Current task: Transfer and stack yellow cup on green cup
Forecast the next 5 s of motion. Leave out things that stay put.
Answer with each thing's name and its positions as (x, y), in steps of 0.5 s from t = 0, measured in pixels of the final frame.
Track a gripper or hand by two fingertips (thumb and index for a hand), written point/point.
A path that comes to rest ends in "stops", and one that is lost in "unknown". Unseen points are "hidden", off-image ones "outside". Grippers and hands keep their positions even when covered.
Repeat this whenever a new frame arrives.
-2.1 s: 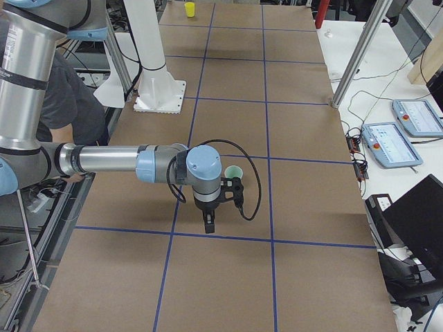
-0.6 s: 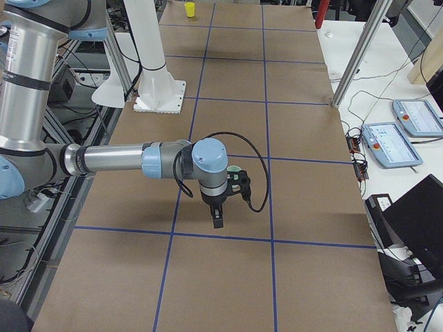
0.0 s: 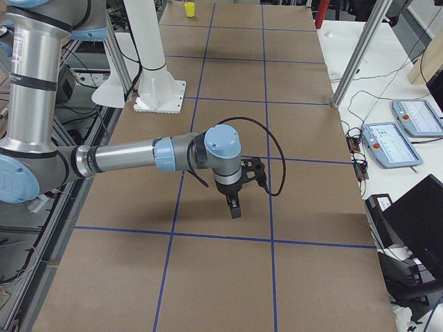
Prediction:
robot's left gripper: outside outside outside outside outside outside outside outside outside outside (204, 2)/outside
robot's right gripper: (230, 191)/(236, 214) (230, 192)/(237, 215) (224, 196)/(230, 220) (217, 200)/(225, 223) (217, 200)/(224, 223) (217, 201)/(224, 224) (217, 201)/(224, 224) (217, 200)/(224, 223) (218, 199)/(225, 222) (218, 197)/(226, 220) (219, 195)/(226, 218)

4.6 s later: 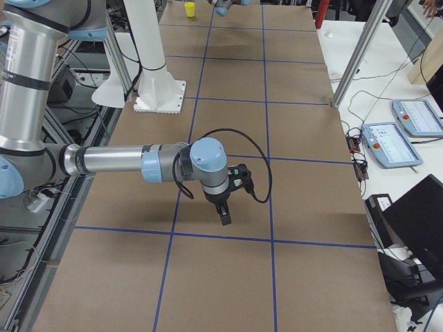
human hand: (424, 12)/(426, 17) (421, 13)/(424, 19) (419, 15)/(421, 21) (417, 16)/(419, 22) (416, 16)/(417, 22) stops
robot's left gripper: outside (203, 3)/(209, 0) (200, 6)/(205, 2) (197, 8)/(200, 4) (195, 10)/(197, 7) (193, 11)/(195, 8) (190, 12)/(192, 9) stops

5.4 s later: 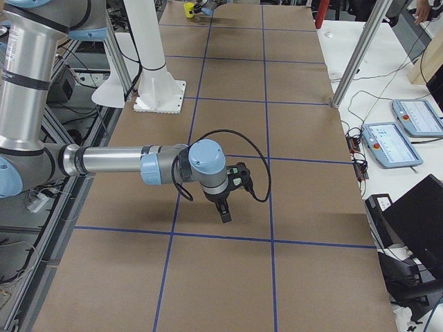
human hand: (415, 17)/(415, 24) (415, 15)/(416, 23) (416, 13)/(417, 20) (417, 10)/(418, 17) (418, 7)/(419, 13) (422, 6)/(424, 10) (426, 4)/(429, 8) (428, 3)/(432, 6) outside outside outside
robot's left gripper: (189, 14)/(190, 10) (189, 14)/(189, 11) (188, 14)/(189, 11) (187, 12)/(189, 9) (187, 5)/(190, 2) outside outside outside outside outside outside

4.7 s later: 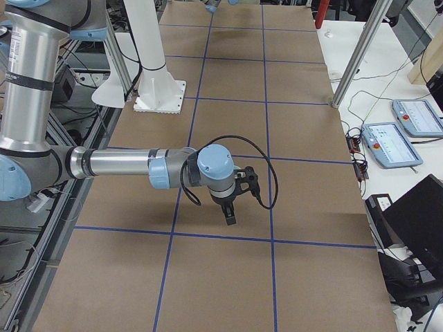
yellow cup: hidden hidden hidden hidden hidden hidden hidden hidden (276, 6) (267, 17) (257, 30)
robot's left gripper: outside outside outside outside outside outside outside outside (279, 0)/(274, 5) (271, 16)/(263, 20) (259, 34)/(249, 35)
robot's right gripper: (225, 195)/(231, 219) (225, 195)/(231, 219) (226, 195)/(231, 219) (230, 192)/(234, 217) (230, 191)/(234, 216) (230, 189)/(234, 213) (230, 186)/(234, 211) (233, 176)/(239, 200) (241, 156)/(248, 179) (254, 131)/(261, 155) (262, 100)/(268, 121)

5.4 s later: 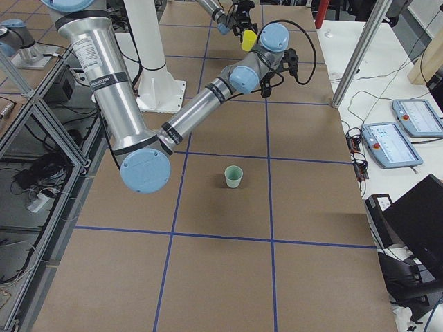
yellow cup: (248, 41) (249, 47) (249, 51) stops
robot's left gripper: (253, 42)/(242, 43) (253, 48)/(242, 49) (256, 50)/(245, 52) (256, 52)/(245, 53) (255, 52)/(243, 53) stops
robot's right gripper: (259, 72)/(262, 93) (250, 56)/(251, 74) (244, 47)/(244, 64) (248, 39)/(246, 55) (258, 41)/(256, 56) (259, 42)/(257, 57) (255, 43)/(254, 57) (253, 45)/(252, 59) (251, 47)/(250, 61) (249, 49)/(248, 62) (247, 52)/(246, 63)

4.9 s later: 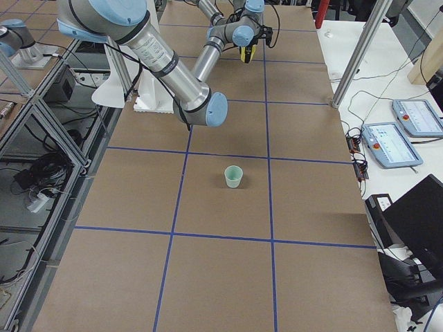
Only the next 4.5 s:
yellow cup: (247, 52) (247, 52) (247, 54) (251, 58) (255, 63) (261, 72) (267, 84) (272, 96) (270, 111) (258, 130)
robot's left gripper: (253, 53)/(241, 54) (252, 53)/(241, 54) (252, 53)/(238, 54) (252, 54)/(237, 55) (259, 52)/(245, 56) (270, 45)/(259, 52) (279, 30)/(270, 39) (272, 14)/(266, 24) (263, 2)/(260, 11) outside/(255, 6)
robot's right gripper: (247, 51)/(246, 63) (246, 56)/(246, 59) (247, 59)/(247, 60) (246, 60)/(246, 61) (251, 67)/(251, 67) (264, 77)/(264, 78) (273, 90)/(273, 90) (277, 100)/(277, 101) (274, 115)/(274, 115) (261, 134)/(262, 135)

